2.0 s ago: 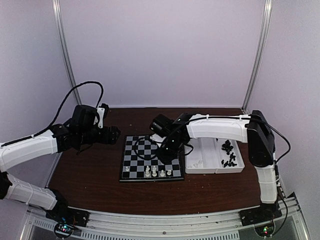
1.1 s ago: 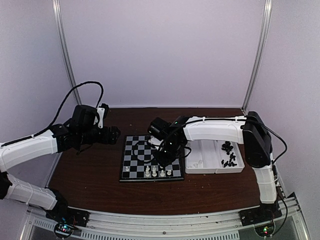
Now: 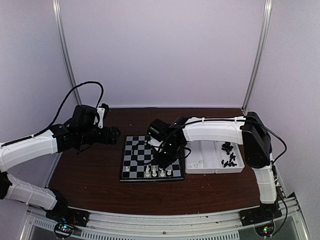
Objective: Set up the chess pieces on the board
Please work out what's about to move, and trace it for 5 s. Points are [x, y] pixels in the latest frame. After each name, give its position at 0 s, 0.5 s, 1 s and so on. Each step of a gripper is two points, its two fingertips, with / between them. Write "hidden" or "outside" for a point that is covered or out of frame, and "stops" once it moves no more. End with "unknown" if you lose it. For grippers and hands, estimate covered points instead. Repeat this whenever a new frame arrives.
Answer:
white pawn: [200, 163] [200, 163] [200, 163] [200, 163] [200, 163] [200, 163] [200, 163] [200, 163] [200, 163] [197, 154] [178, 156]
right gripper: [160, 167]/[163, 168] [160, 168]/[164, 169] [160, 168]/[164, 170] [160, 164]/[165, 165] [182, 146]/[186, 148] [197, 157]/[201, 158] [196, 158]/[201, 158] [197, 160]/[201, 160] [198, 162]/[201, 162] [195, 153]/[197, 154] [177, 155]/[180, 156]

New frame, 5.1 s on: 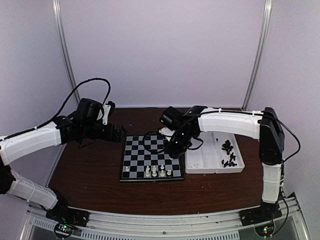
white pawn: [171, 158] [168, 165] stops
right gripper: [170, 157]/[174, 158] [167, 163]/[170, 164] [168, 165]/[171, 166] [168, 166]/[171, 167] [168, 166]/[171, 167] [176, 156]/[180, 157] [186, 147]/[190, 148] [189, 144]/[193, 145] [186, 146]/[191, 147] stops

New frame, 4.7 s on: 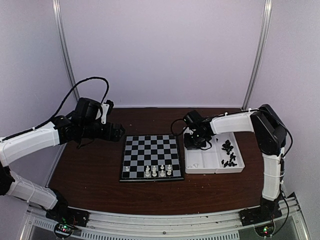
white bishop: hidden hidden hidden [166, 136] [157, 156] [153, 162] [152, 161] stops
left gripper: [125, 130]/[124, 133] [125, 130]/[124, 133] [127, 130]/[126, 134] [143, 129]/[143, 131] [154, 126]/[149, 133] [150, 126]/[147, 131] [146, 135]/[144, 137] [146, 152]/[142, 154] [150, 157]/[144, 158] [150, 158]/[144, 162] [151, 159]/[147, 163]
right gripper: [186, 146]/[189, 148] [189, 146]/[191, 147] [191, 140]/[193, 141] [173, 137]/[174, 139] [165, 134]/[167, 139] [163, 139]/[167, 143] [169, 139]/[173, 142] [184, 129]/[189, 133] [187, 127]/[191, 132] stops

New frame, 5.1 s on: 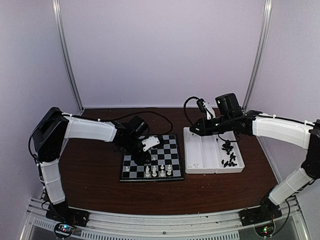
white bishop: [152, 160] [152, 159] [152, 158] [152, 158] [153, 152] [163, 138] [166, 135] [166, 135] [166, 135] [166, 136] [166, 137]
left gripper: [151, 159]/[147, 163] [152, 158]/[149, 162] [152, 158]/[150, 160] [152, 158]/[150, 160] [154, 152]/[152, 154] [163, 138]/[162, 140] [166, 135]/[165, 137] [166, 135]/[165, 137] [166, 135]/[165, 137] [164, 134]/[164, 139] [160, 135]/[157, 143]
right gripper: [190, 128]/[194, 133] [191, 129]/[195, 133] [191, 130]/[196, 134] [191, 130]/[196, 134] [190, 128]/[194, 133] [180, 128]/[186, 132] [168, 131]/[173, 137] [164, 129]/[170, 137] [164, 130]/[169, 136] [165, 132]/[167, 136] [165, 134]/[167, 137]

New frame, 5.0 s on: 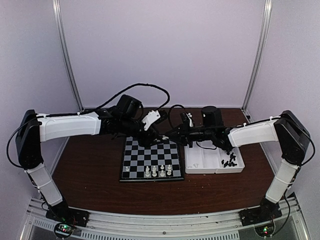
white bishop: [166, 137] [166, 129] [161, 124] [158, 123] [158, 123] [155, 126] [135, 141] [135, 160] [136, 166] [138, 171] [140, 173]
left gripper: [160, 135]/[156, 143] [154, 128]/[153, 130] [155, 120]/[155, 127] [155, 120]/[155, 127] [156, 122]/[156, 126] [153, 125]/[153, 127] [134, 140]/[133, 142] [135, 158]/[133, 160] [137, 164]/[134, 166] [139, 169]/[137, 170] [141, 170]/[138, 171]
right gripper: [166, 134]/[167, 137] [168, 125]/[170, 129] [164, 121]/[165, 125] [161, 120]/[162, 124] [159, 119]/[161, 124] [159, 119]/[162, 129] [177, 114]/[183, 122] [182, 121]/[189, 127] [186, 122]/[192, 128] [188, 122]/[195, 128] [189, 123]/[195, 129]

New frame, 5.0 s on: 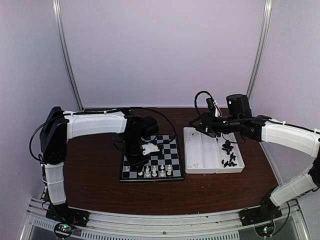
left gripper: [141, 170]/[138, 172] [141, 170]/[138, 172] [141, 170]/[138, 172] [141, 173]/[137, 172] [141, 173]/[137, 173] [141, 173]/[137, 173] [140, 173]/[138, 173] [141, 173]/[138, 173] [142, 171]/[138, 171] [142, 164]/[138, 164] [142, 157]/[138, 157]
right gripper: [189, 123]/[195, 129] [190, 123]/[196, 129] [190, 124]/[197, 130] [190, 125]/[197, 130] [191, 125]/[197, 131] [191, 125]/[197, 131] [191, 124]/[197, 130] [192, 124]/[198, 130] [193, 124]/[199, 130] [196, 125]/[202, 130] [198, 125]/[204, 130]

